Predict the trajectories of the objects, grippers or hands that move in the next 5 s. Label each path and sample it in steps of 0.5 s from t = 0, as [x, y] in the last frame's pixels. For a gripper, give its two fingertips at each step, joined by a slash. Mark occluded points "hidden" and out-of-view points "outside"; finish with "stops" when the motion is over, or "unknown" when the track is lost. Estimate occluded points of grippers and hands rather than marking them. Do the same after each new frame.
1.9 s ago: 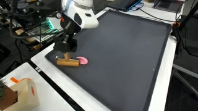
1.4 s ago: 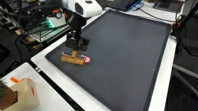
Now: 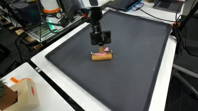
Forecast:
wooden roller: [102, 55] [108, 49] [113, 44] [115, 39] [113, 34] [112, 32] [115, 33] [113, 35] [109, 39] [98, 45] [100, 38]
pink dough: [102, 52] [107, 49] [112, 46] [114, 43] [112, 37] [112, 34] [115, 38] [114, 39] [114, 40] [109, 43] [109, 44]
gripper: [101, 46]/[101, 41] [110, 39]/[108, 35] [115, 35]/[112, 31] [118, 30]/[114, 27] [116, 24]/[111, 21] [116, 23]/[111, 20] [119, 24]/[114, 22] [115, 27]/[110, 25] [111, 29]/[106, 27] [102, 35]/[97, 32] [105, 28]/[99, 25]

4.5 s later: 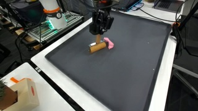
wooden roller: [98, 46] [100, 38] [102, 30] [104, 23] [100, 33] [100, 42] [99, 46] [99, 48] [102, 45] [104, 39] [107, 34]
gripper: [101, 35]/[96, 32] [105, 27]/[100, 25] [105, 12]/[101, 9] [100, 9]/[101, 4] [92, 24]/[96, 17] [90, 37]/[95, 29] [88, 42]/[93, 35] [90, 44]/[94, 37] [95, 41]/[99, 35] [100, 35]/[103, 29] [106, 24]/[107, 20]

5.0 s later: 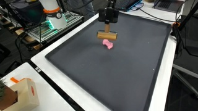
wooden roller: [107, 34] [109, 32] [112, 31] [114, 29] [110, 26] [107, 26] [106, 27] [106, 28] [108, 30] [109, 28] [108, 24]
gripper: [106, 24]/[107, 20] [108, 22]/[108, 18] [113, 20]/[113, 18] [114, 15]/[114, 15] [110, 12]/[110, 14] [108, 13]/[108, 14] [107, 15]/[107, 16] [107, 15]/[108, 17] [109, 17]/[109, 17] [110, 14]/[110, 14] [110, 9]/[108, 8]

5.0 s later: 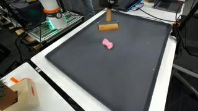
wooden roller: [108, 24] [105, 23] [102, 21] [101, 23] [102, 32] [106, 36] [107, 38] [109, 39] [110, 39] [106, 38] [106, 39]
gripper: [110, 9]/[108, 8] [104, 5]/[101, 3] [105, 5]/[100, 3] [104, 12]/[99, 9] [107, 23]/[102, 20] [110, 28]/[105, 25] [111, 29]/[106, 26] [114, 30]/[108, 27] [115, 30]/[110, 28] [110, 30]/[105, 27] [110, 31]/[105, 27]

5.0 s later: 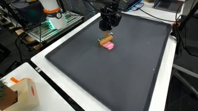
wooden roller: [106, 39] [108, 40] [102, 40] [96, 40] [95, 40] [99, 34] [102, 32] [101, 31] [98, 28] [98, 32] [95, 35]
gripper: [110, 31]/[105, 27] [112, 32]/[107, 28] [104, 31]/[99, 27] [100, 32]/[96, 28] [99, 32]/[95, 27] [102, 25]/[98, 20] [102, 22]/[100, 17] [102, 22]/[99, 16] [93, 20]/[94, 12] [91, 31]/[91, 20] [87, 38]/[87, 27]

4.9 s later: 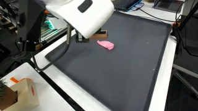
wooden roller: [96, 35] [94, 38] [96, 43] [99, 52] [100, 52] [101, 44] [101, 33] [103, 28] [106, 29] [108, 29] [109, 28]
gripper: [87, 36]/[88, 25] [87, 41]/[87, 30] [87, 45]/[88, 35] [90, 54]/[91, 44] [90, 55]/[91, 44] [94, 48]/[95, 37] [97, 31]/[97, 20] [99, 19]/[98, 11] [104, 19]/[103, 12] [104, 19]/[103, 13] [112, 18]/[109, 15]

